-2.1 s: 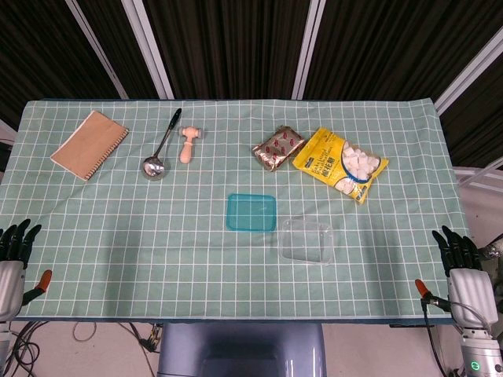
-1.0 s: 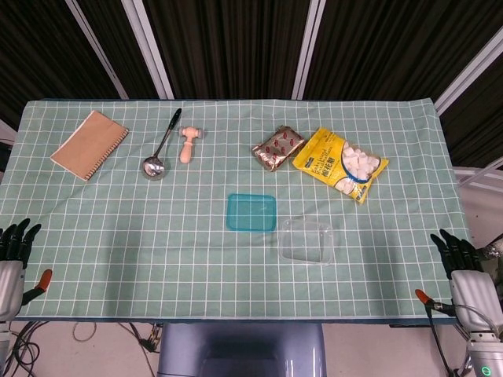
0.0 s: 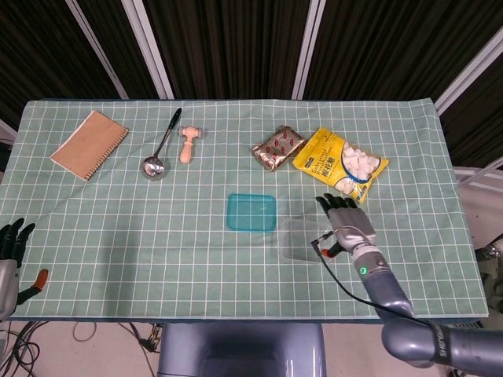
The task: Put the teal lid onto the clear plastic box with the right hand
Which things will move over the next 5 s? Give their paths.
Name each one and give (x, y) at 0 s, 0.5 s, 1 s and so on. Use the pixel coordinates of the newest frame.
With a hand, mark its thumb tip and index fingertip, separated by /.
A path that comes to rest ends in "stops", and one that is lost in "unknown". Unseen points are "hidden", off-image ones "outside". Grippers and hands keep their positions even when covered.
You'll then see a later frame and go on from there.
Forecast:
left robot hand: (45, 270)/(34, 225) (41, 270)/(29, 225) (38, 269)/(24, 224) (35, 270)/(19, 225) (31, 270)/(15, 225) stops
right robot hand: (324, 252)/(317, 198) (285, 240)/(281, 187) (265, 232)/(263, 180) (255, 232)/(251, 182) (248, 233)/(244, 184) stops

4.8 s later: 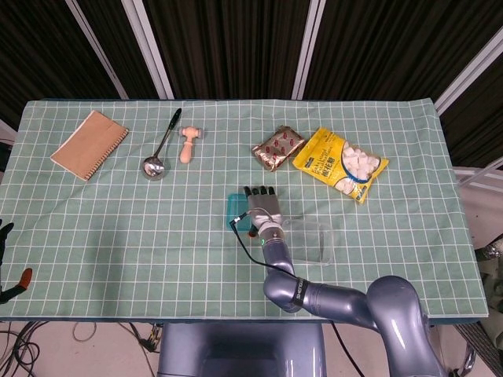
teal plastic lid: (251, 213) (251, 213) (251, 213) (251, 213) (251, 213) (251, 212) (251, 212) (251, 212) (251, 213) (251, 209) (254, 203)
right robot hand: (250, 235)/(245, 187) (251, 236)/(246, 188) (250, 235)/(246, 186) (250, 235)/(246, 186) (250, 234)/(246, 186) (249, 234)/(246, 186) (249, 233)/(245, 185) (250, 233)/(246, 186) (250, 234)/(246, 187) (249, 231)/(246, 184) (251, 226)/(249, 176)

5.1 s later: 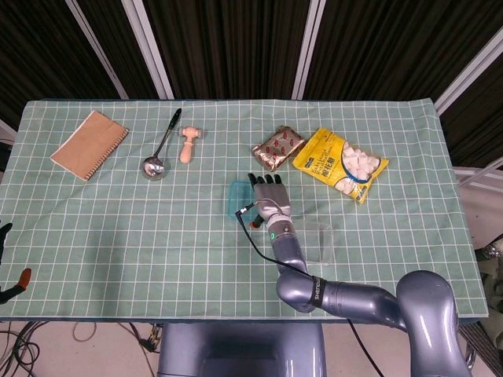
teal plastic lid: (255, 201) (266, 195) (304, 200) (321, 217) (317, 231) (313, 237) (310, 240) stops
right robot hand: (251, 225)/(250, 174) (263, 219)/(261, 166) (301, 226)/(300, 170) (318, 243)/(318, 186) (316, 256)/(314, 200) (312, 262)/(310, 207) (308, 266)/(307, 211) (304, 266)/(305, 212) stops

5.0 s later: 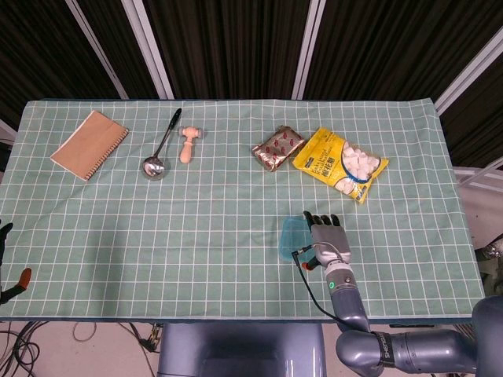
right robot hand: (303, 265)/(304, 211) (302, 264)/(303, 211) (300, 264)/(302, 212) (300, 266)/(301, 213) (301, 268)/(301, 215) (299, 267)/(300, 214) (299, 267)/(300, 216) (300, 270)/(299, 220) (304, 265)/(302, 216) (307, 253)/(304, 223) (305, 243)/(305, 235)

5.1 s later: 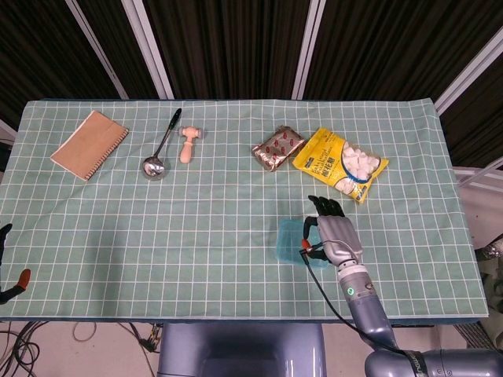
right robot hand: (304, 241)/(305, 238) (306, 253)/(307, 250) (310, 233)/(312, 231) (296, 225)/(296, 222) (286, 239)/(287, 237) (282, 253)/(283, 250) (285, 254)/(286, 251) (285, 254)/(286, 251) (286, 250)/(287, 247) (290, 232)/(292, 229) (291, 225)/(292, 223)

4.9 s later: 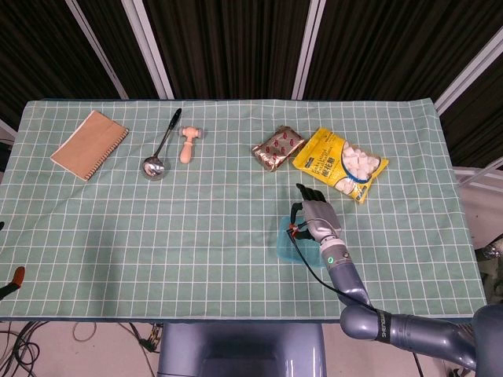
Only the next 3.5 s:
right robot hand: (292, 225)/(292, 223) (291, 223)/(292, 221) (290, 222)/(292, 221) (292, 223)/(293, 222) (292, 224)/(294, 222) (292, 225)/(294, 222) (311, 225)/(310, 176) (397, 275)/(398, 227)

